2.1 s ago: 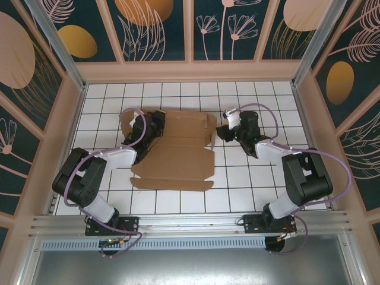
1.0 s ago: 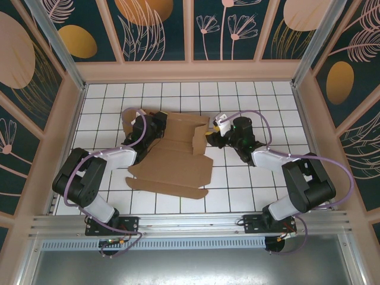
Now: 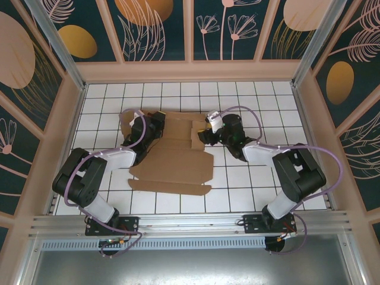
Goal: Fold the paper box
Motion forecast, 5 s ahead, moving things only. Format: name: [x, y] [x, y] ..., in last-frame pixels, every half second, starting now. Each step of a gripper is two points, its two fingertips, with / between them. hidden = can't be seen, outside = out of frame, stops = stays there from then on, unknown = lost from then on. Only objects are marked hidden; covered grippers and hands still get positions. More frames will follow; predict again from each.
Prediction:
brown cardboard box: [170, 151] [171, 146] [172, 139] [173, 137] [173, 137] [174, 141] [175, 144] [175, 143] [176, 143] stops
robot's right gripper: [199, 131]/[208, 125] [201, 128]/[209, 123] [199, 125]/[209, 120] [205, 120]/[208, 118] [205, 122]/[209, 120] [206, 124]/[209, 122] [207, 127]/[210, 124] [203, 128]/[211, 122] [199, 127]/[210, 121] [205, 121]/[209, 119] [210, 120]/[212, 119]

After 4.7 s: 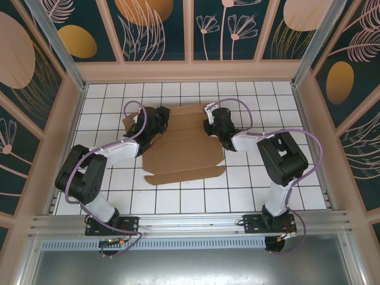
brown cardboard box: [178, 143] [179, 142] [179, 140] [182, 140] [188, 143] [189, 147] [190, 149] [189, 149] [190, 147] [192, 144] [192, 143]
robot's left gripper: [168, 114]/[168, 110] [169, 115]/[169, 111] [169, 115]/[169, 111] [164, 122]/[167, 113] [144, 127]/[153, 122] [154, 121]/[165, 117] [155, 123]/[165, 119] [162, 122]/[166, 120] [163, 120]/[166, 118] [149, 128]/[154, 125] [156, 139]/[160, 138]
robot's right gripper: [207, 120]/[210, 119] [210, 117]/[212, 116] [209, 113]/[210, 113] [214, 117]/[215, 117] [220, 123]/[221, 123] [222, 126]/[223, 126] [221, 127]/[223, 127] [221, 127]/[222, 127] [222, 127]/[223, 127] [227, 125]/[228, 125] [227, 125]/[228, 125]

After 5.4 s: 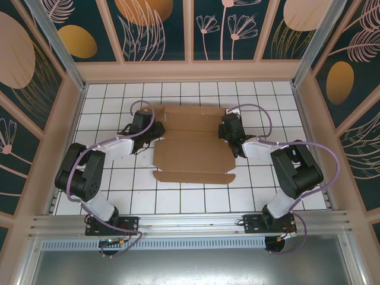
robot's left gripper: [155, 131]/[161, 128] [154, 133]/[162, 130] [152, 132]/[159, 129] [164, 130]/[169, 127] [169, 131]/[174, 129] [142, 122]/[149, 118] [139, 123]/[151, 124] [143, 119]/[147, 119] [147, 118]/[149, 118] [153, 118]/[160, 117] [141, 110]/[153, 110]

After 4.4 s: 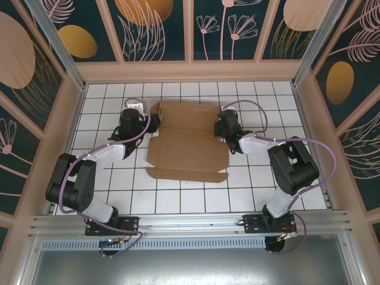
robot's left gripper: [151, 117]/[158, 116] [148, 115]/[157, 114] [116, 110]/[129, 107] [133, 128]/[142, 126] [147, 130]/[156, 129] [153, 128]/[162, 128] [154, 124]/[165, 125] [156, 119]/[166, 122] [157, 117]/[158, 118] [152, 117]/[153, 117] [151, 120]/[152, 120]

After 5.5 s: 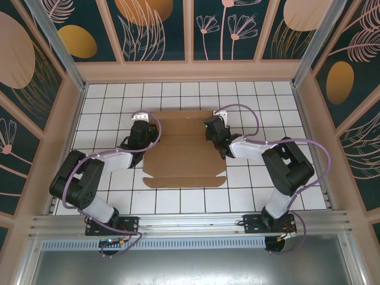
robot's left gripper: [151, 126]/[152, 126] [151, 128]/[152, 128] [152, 129]/[152, 129] [151, 129]/[154, 128] [149, 133]/[152, 132] [151, 133]/[155, 132] [151, 133]/[156, 132] [146, 128]/[154, 126] [143, 115]/[153, 110] [151, 118]/[157, 114] [151, 117]/[158, 114]
robot's right gripper: [216, 127]/[217, 127] [216, 128]/[217, 128] [215, 128]/[217, 128] [215, 131]/[225, 131] [219, 129]/[232, 128] [215, 117]/[225, 116] [214, 115]/[221, 116] [215, 114]/[222, 115] [215, 114]/[222, 115] [217, 117]/[227, 118] [216, 139]/[227, 137]

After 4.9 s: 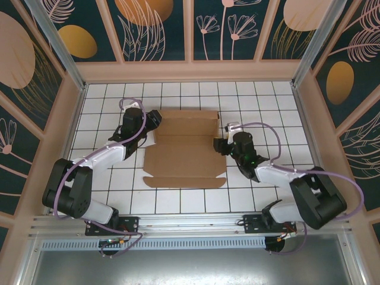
brown cardboard box: [185, 150] [186, 150] [190, 147] [190, 145] [191, 144] [192, 145] [194, 146] [194, 146] [191, 145] [186, 142] [183, 140]
robot's left gripper: [151, 117]/[158, 114] [153, 117]/[160, 113] [154, 117]/[160, 113] [154, 117]/[160, 113] [154, 117]/[160, 113] [154, 116]/[161, 112] [150, 113]/[162, 108] [145, 108]/[156, 104] [142, 104]/[153, 100] [132, 89]/[144, 86] [125, 85]/[138, 82]
robot's right gripper: [216, 138]/[227, 136] [213, 131]/[219, 129] [218, 124]/[219, 124] [213, 125]/[221, 125] [221, 114]/[229, 113] [210, 101]/[211, 101] [211, 102]/[211, 102] [213, 105]/[213, 105] [212, 98]/[213, 98] [225, 125]/[228, 126] [206, 131]/[217, 131]

